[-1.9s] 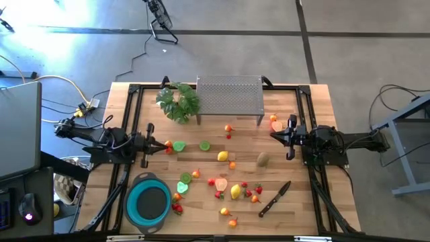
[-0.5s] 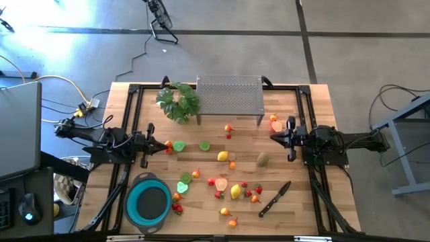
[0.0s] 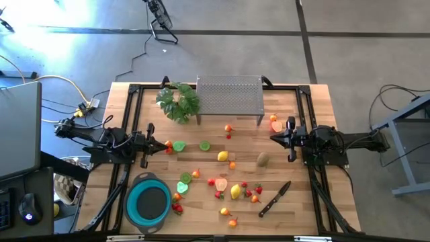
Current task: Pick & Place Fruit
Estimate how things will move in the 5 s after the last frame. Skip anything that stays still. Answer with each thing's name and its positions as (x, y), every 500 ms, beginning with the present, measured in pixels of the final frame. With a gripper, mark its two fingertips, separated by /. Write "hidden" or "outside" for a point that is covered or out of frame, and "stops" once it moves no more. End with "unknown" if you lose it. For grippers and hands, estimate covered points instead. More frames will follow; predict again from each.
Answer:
robot's left gripper: (168, 149)/(168, 149) (168, 149)/(168, 149) (167, 147)/(167, 147) (167, 141)/(167, 141) (164, 134)/(164, 134) (166, 128)/(166, 128) stops
robot's right gripper: (270, 137)/(270, 137) (270, 137)/(270, 137) (273, 135)/(273, 135) (274, 130)/(274, 130) (267, 124)/(267, 124) (262, 121)/(262, 121) (260, 126)/(260, 126) (257, 131)/(257, 131) (250, 136)/(251, 130) (248, 139)/(250, 125) (250, 143)/(250, 130)

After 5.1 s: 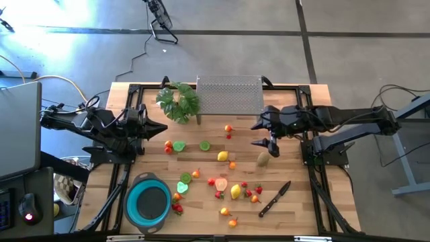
robot's left gripper: (168, 127)/(168, 127) (172, 130)/(172, 130) (170, 138)/(170, 138) (168, 142)/(168, 146) (164, 146)/(164, 155) (163, 147)/(164, 155) (156, 159)/(160, 164) (152, 171)/(155, 175) (154, 167)/(154, 173) (160, 166)/(160, 172) (163, 167)/(162, 172)
robot's right gripper: (251, 143)/(251, 130) (248, 140)/(248, 128) (249, 135)/(248, 131) (247, 131)/(247, 130) (246, 124)/(247, 124) (245, 121)/(245, 120) (245, 121)/(245, 120) (245, 121)/(245, 120) (245, 120)/(245, 119) (245, 124)/(245, 123) (245, 127)/(245, 126)

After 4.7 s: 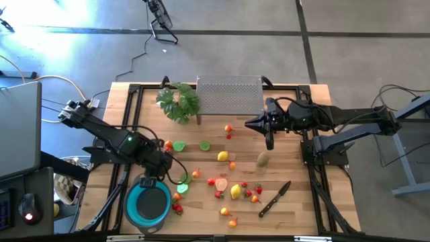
robot's left gripper: (162, 167)/(160, 172) (164, 168)/(163, 173) (164, 168)/(162, 174) (166, 161)/(162, 175) (164, 168)/(160, 181) (163, 173)/(158, 184) (164, 175)/(159, 187) (161, 179)/(155, 190) (160, 182)/(157, 186) (155, 187)/(155, 187) (152, 191)/(151, 191)

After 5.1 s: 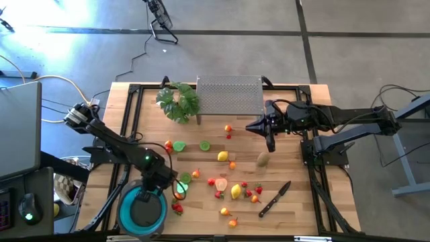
teal and gray colander: (142, 210) (163, 188) (183, 165) (187, 157) (190, 149) (192, 142) (193, 142) (193, 141) stops
robot's left gripper: (151, 191)/(151, 191) (165, 177)/(165, 177) (179, 146)/(179, 146) (177, 133)/(177, 133) (180, 133)/(180, 133) stops
robot's right gripper: (246, 129)/(246, 128) (254, 125)/(254, 125) (258, 122)/(258, 121) (258, 116)/(258, 115) (240, 131)/(240, 130) (223, 139)/(223, 138) (216, 151)/(215, 147) (220, 161)/(215, 147) (215, 163)/(211, 152) (217, 159)/(212, 149) (216, 158)/(211, 150)

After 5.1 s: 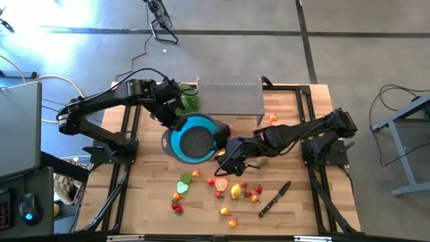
teal and gray colander: (193, 138) (194, 138) (194, 138) (195, 137) (197, 134) (200, 129) (204, 122) (210, 115) (224, 99) (232, 91) (238, 83)
robot's left gripper: (180, 130)/(180, 130) (180, 130)/(180, 130) (181, 131)/(181, 131) (183, 129)/(185, 130) (182, 129)/(186, 133) (184, 122)/(188, 125) (188, 117)/(191, 120) (181, 106)/(186, 109) (175, 97)/(179, 101) (171, 92)/(173, 94) (172, 94)/(173, 96)
robot's right gripper: (215, 158)/(211, 150) (213, 153)/(212, 151) (212, 153)/(212, 152) (212, 152)/(212, 151) (212, 150)/(212, 150) (214, 146)/(214, 145) (218, 138)/(218, 137) (222, 133)/(222, 132) (232, 122)/(232, 121) (237, 112)/(237, 111) (242, 97)/(242, 97)

